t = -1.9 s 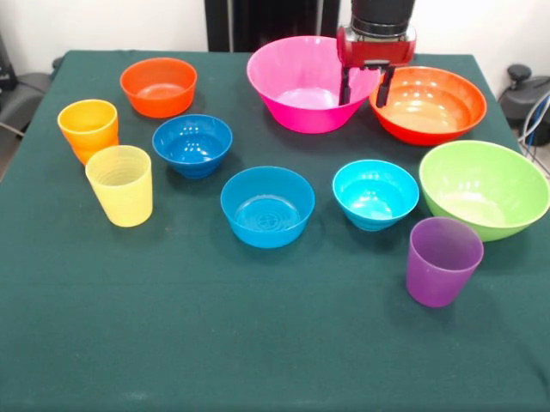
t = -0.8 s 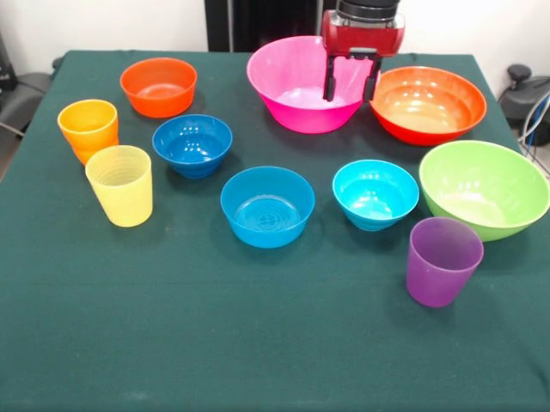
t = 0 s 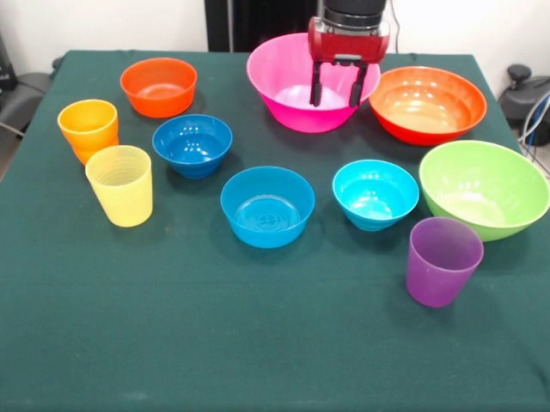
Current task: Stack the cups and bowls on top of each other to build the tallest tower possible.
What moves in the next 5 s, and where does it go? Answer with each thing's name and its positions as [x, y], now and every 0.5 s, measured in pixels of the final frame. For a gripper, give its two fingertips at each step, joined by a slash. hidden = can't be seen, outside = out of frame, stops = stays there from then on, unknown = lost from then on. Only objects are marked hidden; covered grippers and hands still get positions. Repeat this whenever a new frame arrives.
gripper: [353, 107]/[324, 106] [355, 122]/[326, 121] [356, 118]/[327, 117] [360, 92]/[329, 90] [363, 85]/[330, 83] [358, 122]/[325, 121] [354, 151]/[324, 150] [362, 151]/[332, 150] [354, 147]/[323, 146] stops

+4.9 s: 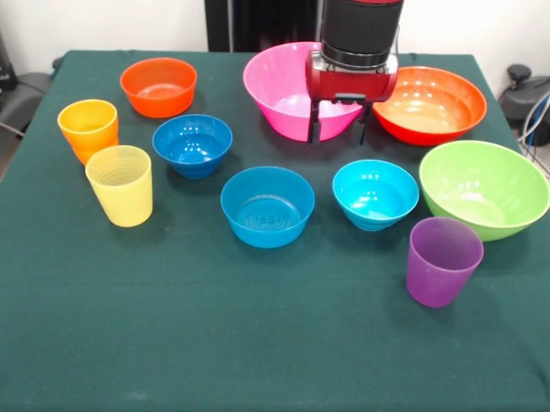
gripper: [355, 146]/[322, 145] [357, 147]/[325, 146] [358, 149]/[326, 148] [359, 151]/[326, 150] [350, 159]/[317, 158] [339, 168]/[306, 167] [336, 171]/[302, 169] [306, 188]/[269, 185] [294, 236]/[256, 232] [330, 246]/[294, 244] [348, 236]/[312, 235]

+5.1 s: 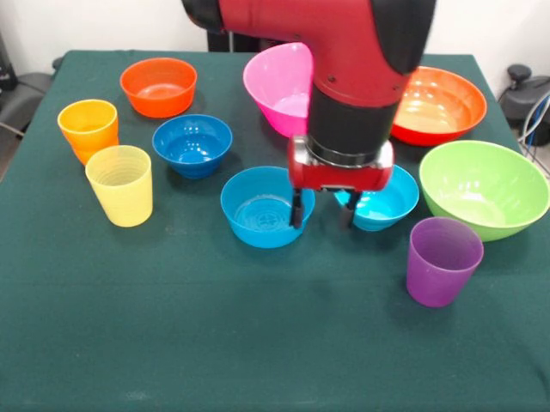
small turquoise bowl: [376, 195] [376, 195] [376, 195] [376, 195] [376, 195] [376, 195] [376, 195] [380, 190] [382, 187] stops
gripper: [339, 227]/[302, 226] [283, 223]/[246, 219] [292, 255]/[254, 251] [322, 259]/[285, 257] [322, 241]/[287, 239] [322, 227]/[287, 225] [326, 219]/[293, 217] [330, 202]/[299, 201] [327, 199]/[297, 198] stops

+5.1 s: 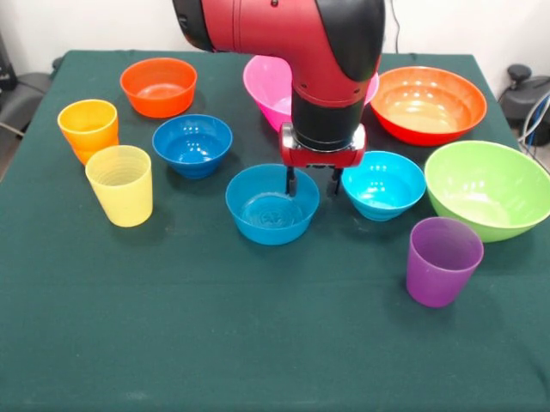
gripper: [330, 196]/[299, 195] [331, 188]/[300, 187] [332, 184]/[300, 183] [333, 177]/[301, 176] [334, 173]/[302, 172] [335, 170]/[301, 169] [332, 163]/[297, 162] [307, 167]/[273, 165] [294, 168]/[260, 165] [295, 165]/[260, 163] [286, 157]/[250, 154]

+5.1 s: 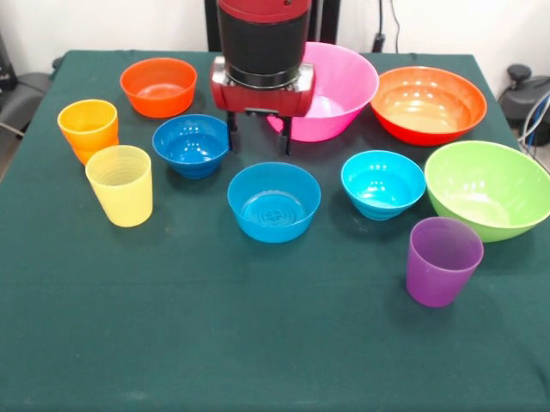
gripper: [282, 156]/[246, 153] [253, 152]/[217, 148] [239, 151]/[203, 146] [245, 153]/[209, 149] [253, 155]/[217, 152] [239, 156]/[202, 152] [220, 163]/[182, 158] [178, 161]/[138, 156] [157, 162]/[118, 155] [167, 165]/[127, 159] [178, 169]/[138, 164]

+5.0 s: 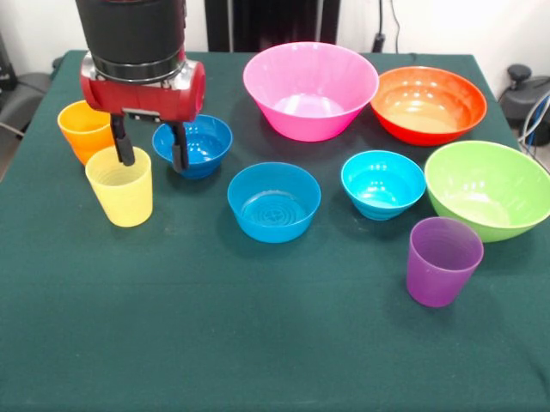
gripper: [179, 170]/[139, 165] [192, 182]/[155, 178] [188, 187]/[151, 183] [184, 165]/[146, 160] [170, 128]/[132, 124] [162, 128]/[127, 124] [179, 137]/[144, 134] [193, 142]/[158, 140] [195, 145]/[160, 142] [198, 148]/[163, 146] [192, 158]/[157, 156]

